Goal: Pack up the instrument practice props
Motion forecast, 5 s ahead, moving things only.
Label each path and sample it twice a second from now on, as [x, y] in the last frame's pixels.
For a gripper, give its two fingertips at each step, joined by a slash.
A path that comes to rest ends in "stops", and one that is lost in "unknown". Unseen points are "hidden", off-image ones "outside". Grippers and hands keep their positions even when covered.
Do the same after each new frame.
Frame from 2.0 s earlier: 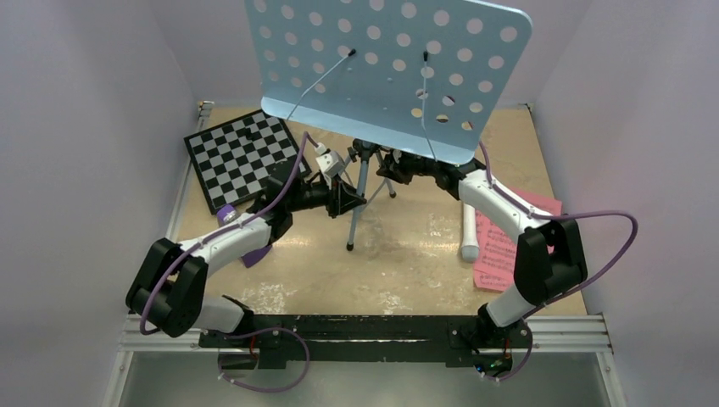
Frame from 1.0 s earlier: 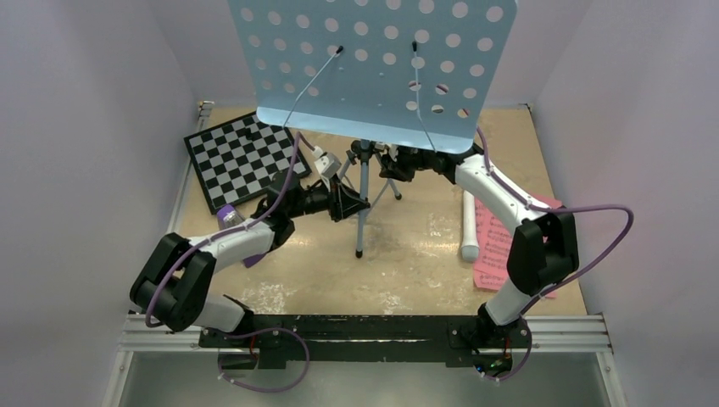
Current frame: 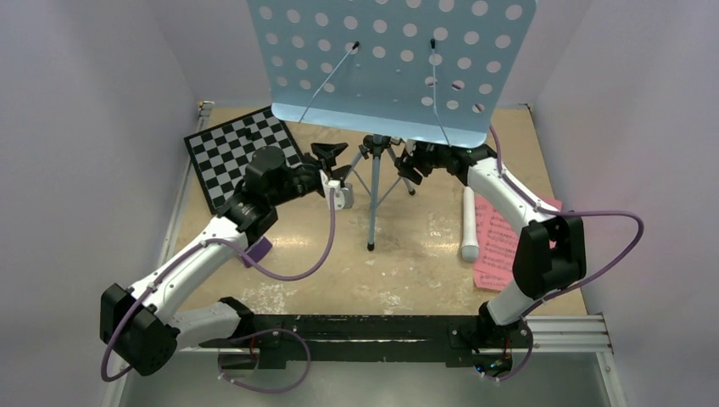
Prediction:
robot's left gripper: [347, 145]/[351, 164] [362, 136]/[361, 153] [362, 141]/[361, 148] [361, 145]/[362, 149] [356, 147]/[366, 164] [335, 150]/[344, 180] [358, 162]/[353, 188] [366, 150]/[361, 176] [358, 143]/[357, 169] [355, 142]/[355, 168] [356, 148]/[355, 174]
robot's right gripper: [401, 173]/[409, 154] [404, 177]/[412, 160] [406, 182]/[413, 167] [408, 186]/[415, 172] stops

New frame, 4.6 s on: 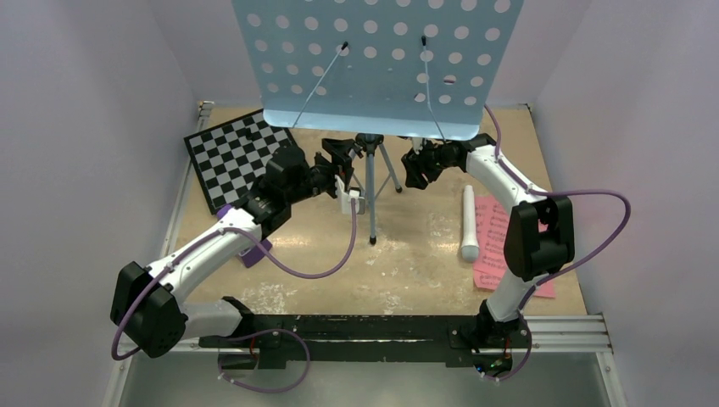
robot's left gripper: [354, 142]/[354, 168] [358, 154]/[357, 179] [352, 168]/[350, 194] [353, 165]/[349, 193] [362, 144]/[360, 172] [358, 144]/[357, 170] [352, 148]/[350, 173] [342, 179]/[343, 208] [358, 187]/[360, 217] [363, 189]/[370, 216] [364, 198]/[373, 224]
robot's right gripper: [407, 184]/[416, 172] [407, 185]/[416, 173] [410, 184]/[419, 173] [412, 187]/[421, 176] [411, 186]/[421, 175] [411, 186]/[421, 176] [411, 184]/[421, 174] [429, 161]/[440, 152] [417, 120]/[424, 105] [389, 131]/[388, 108] [364, 137]/[361, 123]

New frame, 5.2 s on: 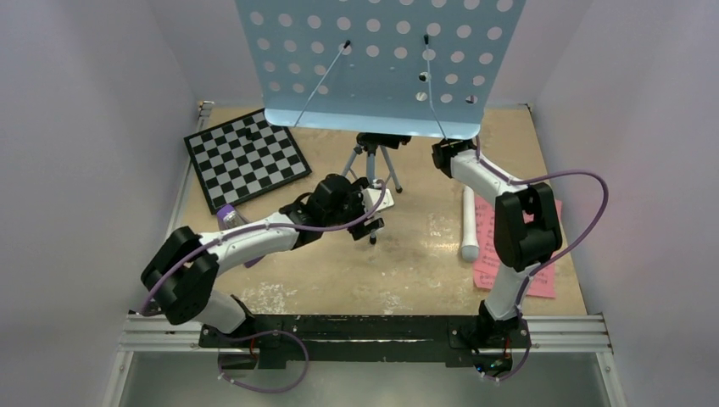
light blue music stand: [377, 83] [373, 75] [370, 94] [370, 132] [371, 163] [377, 159] [383, 156] [383, 155] stops
robot's left gripper: [368, 199]/[377, 225] [376, 204]/[380, 211] [364, 230]/[369, 240] [356, 262]/[361, 273] [365, 262]/[372, 271] [364, 251]/[372, 261] [375, 224]/[386, 240] [357, 226]/[371, 249] [359, 257]/[374, 266] [371, 260]/[380, 262] [364, 246]/[379, 253]
robot's right gripper: [362, 135]/[360, 126] [365, 129]/[365, 125] [356, 129]/[356, 127] [362, 168]/[364, 169] [363, 193]/[365, 195] [368, 190]/[382, 207] [387, 198]/[406, 212] [380, 214]/[402, 221] [373, 242]/[396, 248] [372, 244]/[386, 249] [370, 237]/[392, 242]

